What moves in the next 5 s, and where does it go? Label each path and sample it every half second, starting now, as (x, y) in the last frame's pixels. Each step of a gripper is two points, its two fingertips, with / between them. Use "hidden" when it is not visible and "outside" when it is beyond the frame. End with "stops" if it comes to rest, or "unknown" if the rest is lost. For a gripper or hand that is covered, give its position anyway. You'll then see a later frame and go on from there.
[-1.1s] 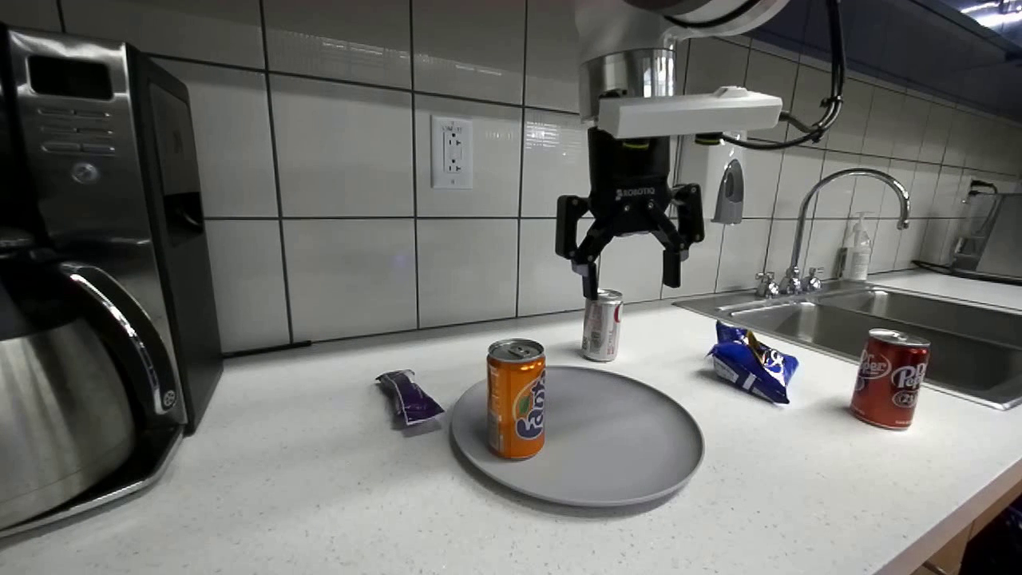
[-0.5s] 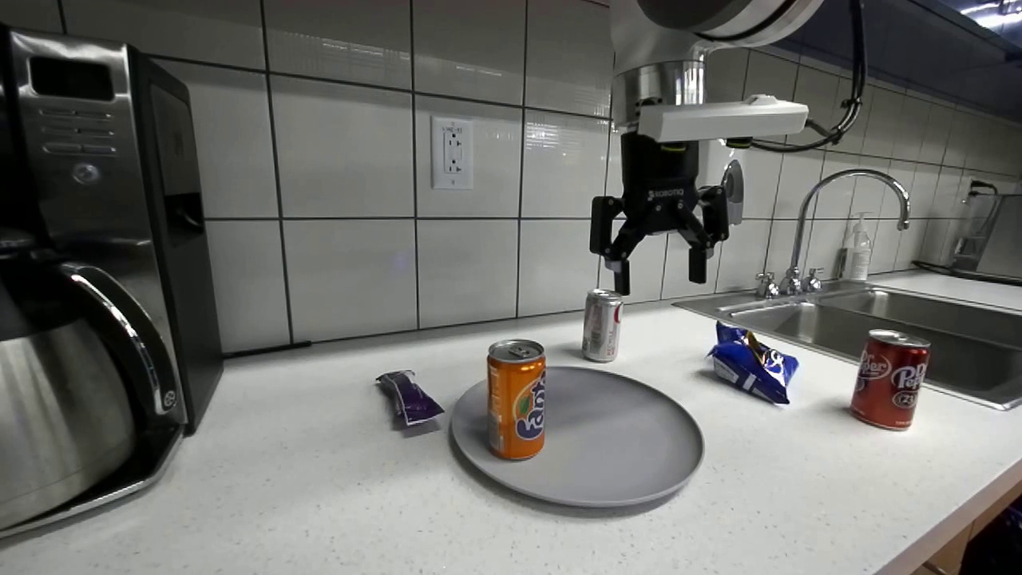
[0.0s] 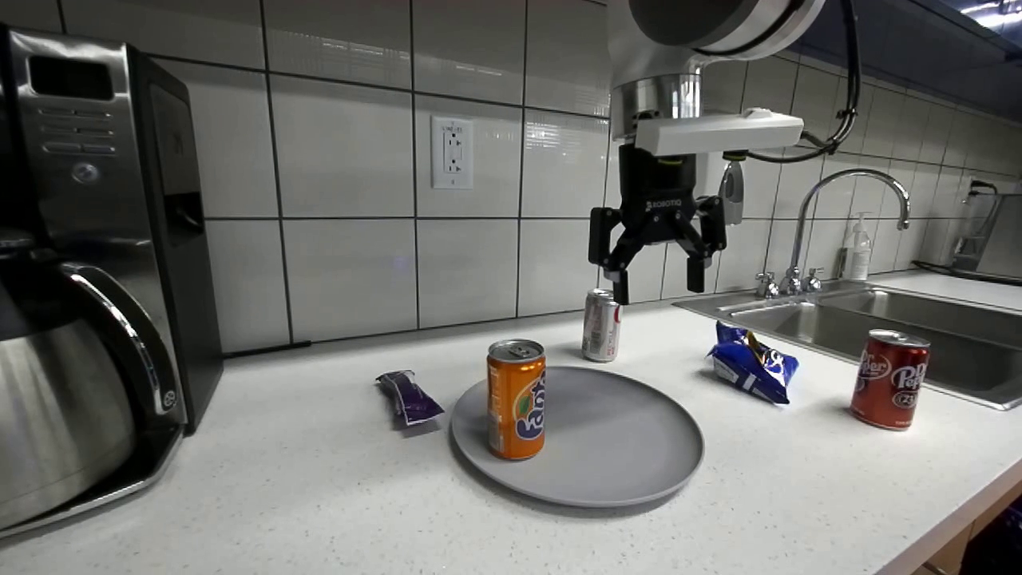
silver Diet Coke can: (602, 326) (602, 326) (602, 326) (602, 326) (602, 326) (602, 326) (602, 326) (601, 326) (598, 323) (587, 320) (566, 314)
gripper: (691, 291)/(625, 303) (677, 306)/(614, 316) (679, 308)/(619, 317) (670, 307)/(614, 316) (655, 309)/(602, 318) (640, 307)/(591, 316) (629, 307)/(581, 317) (618, 312)/(583, 319) (615, 311)/(583, 318) (604, 307)/(573, 314) (582, 299)/(549, 306)

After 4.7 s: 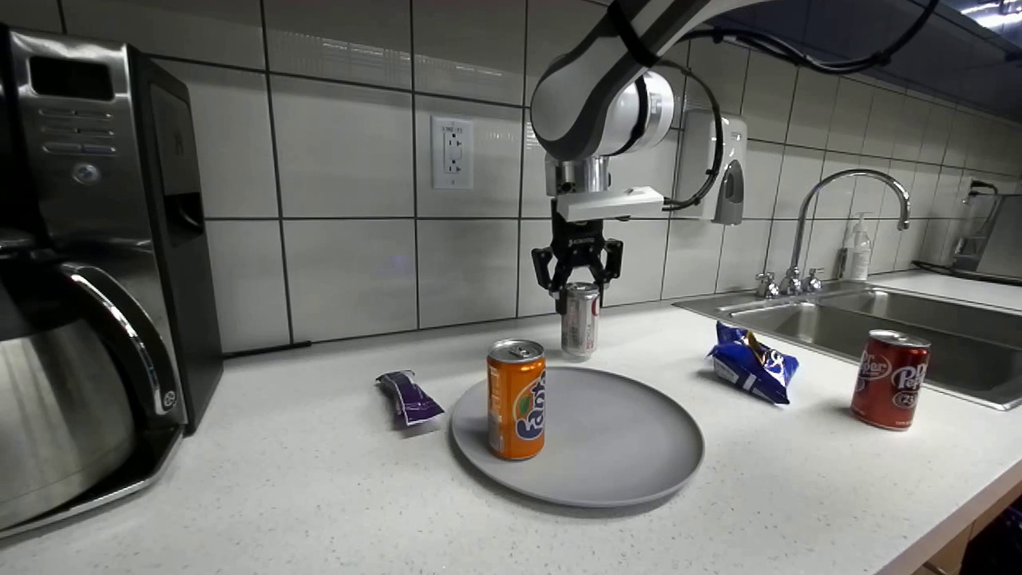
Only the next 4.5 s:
silver Diet Coke can: (580, 319) (555, 310) (541, 320) (543, 344) (548, 360) (552, 363) stops
gripper: (596, 306)/(564, 313) (570, 294)/(536, 301) (556, 304)/(518, 311) (559, 327)/(517, 335) (571, 345)/(528, 355) (582, 346)/(532, 357) (588, 320)/(522, 332) (590, 289)/(521, 303) (614, 276)/(536, 293) (663, 262)/(576, 281)

